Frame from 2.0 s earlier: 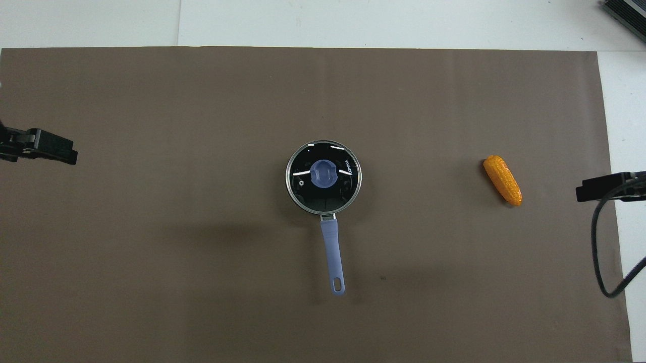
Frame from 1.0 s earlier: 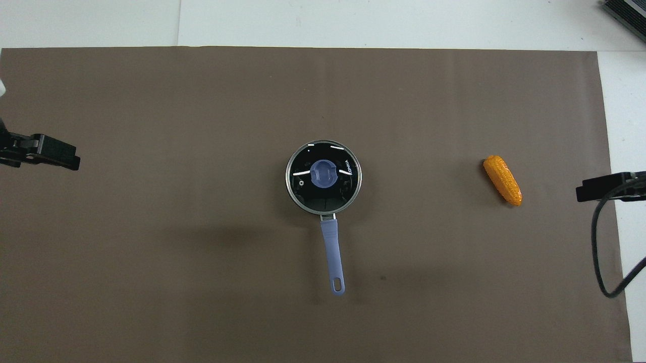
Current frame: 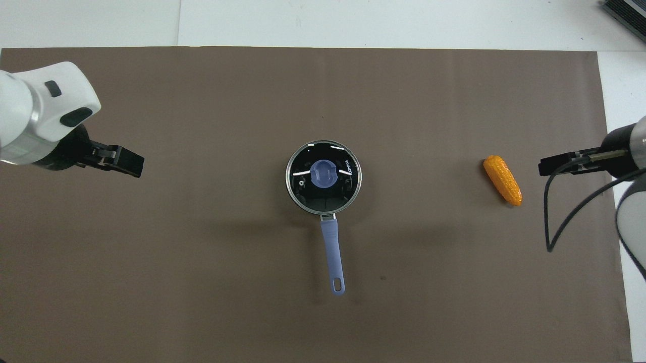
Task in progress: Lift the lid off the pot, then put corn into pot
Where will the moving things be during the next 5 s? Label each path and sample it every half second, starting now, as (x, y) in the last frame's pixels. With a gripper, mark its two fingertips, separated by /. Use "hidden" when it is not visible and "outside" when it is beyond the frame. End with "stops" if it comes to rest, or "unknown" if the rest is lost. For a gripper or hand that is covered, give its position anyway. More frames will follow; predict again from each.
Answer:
glass lid with blue knob: (323, 177) (323, 177) (323, 177) hidden (323, 177) (323, 177) (308, 165) (267, 146) (200, 138) (139, 148) (120, 171)
orange corn cob: (503, 180) (503, 180) (503, 180) (503, 180) (503, 180) (503, 180) (503, 179) (506, 175) (507, 167) (485, 162) (414, 172)
robot's left gripper: (136, 170)/(84, 161) (231, 167)/(184, 163) (301, 167)/(259, 170) (344, 175)/(305, 178) (338, 167)/(300, 171) (334, 170)/(309, 172) (328, 162)/(302, 166) (274, 134)/(247, 138) (198, 124)/(171, 126) (142, 140)/(116, 139) (122, 165)/(98, 162)
robot's right gripper: (592, 163)/(542, 169) (542, 140)/(501, 149) (523, 144)/(486, 154) (528, 159)/(496, 172) (522, 165)/(491, 178) (519, 166)/(490, 180) (506, 172)/(495, 178) (507, 168)/(496, 174) (522, 161)/(509, 167) (487, 153)/(471, 157) (420, 166)/(404, 167)

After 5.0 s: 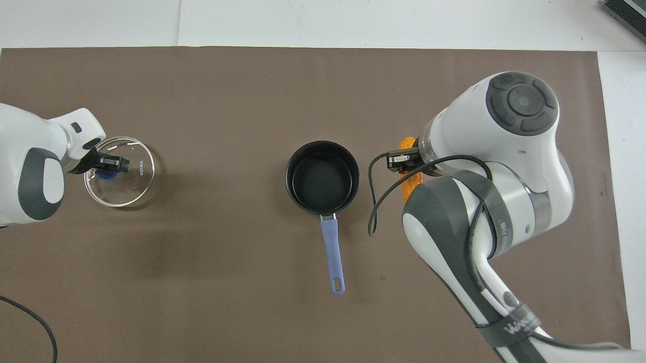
orange corn cob: (412, 172) (353, 175) (328, 179) stops
robot's left gripper: (122, 166)/(98, 163) (115, 171)/(79, 162) (144, 152)/(105, 148) (116, 153)/(69, 149) (72, 169)/(16, 165) (61, 180)/(3, 176) stops
robot's right gripper: (418, 166)/(402, 167) (360, 170)/(344, 169) (332, 173)/(317, 173) (328, 172)/(315, 172) (330, 172)/(315, 172) (340, 174)/(308, 175) (362, 153)/(324, 151) (438, 131)/(394, 130) (512, 136)/(461, 136) (570, 157)/(511, 154) outside/(595, 170)

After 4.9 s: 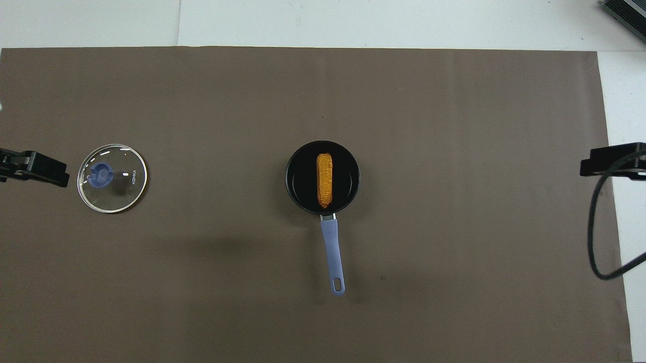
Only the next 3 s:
robot's right gripper: outside/(584, 168) outside/(630, 183) outside/(599, 186) outside/(588, 180) outside/(592, 179) outside/(595, 179) unknown

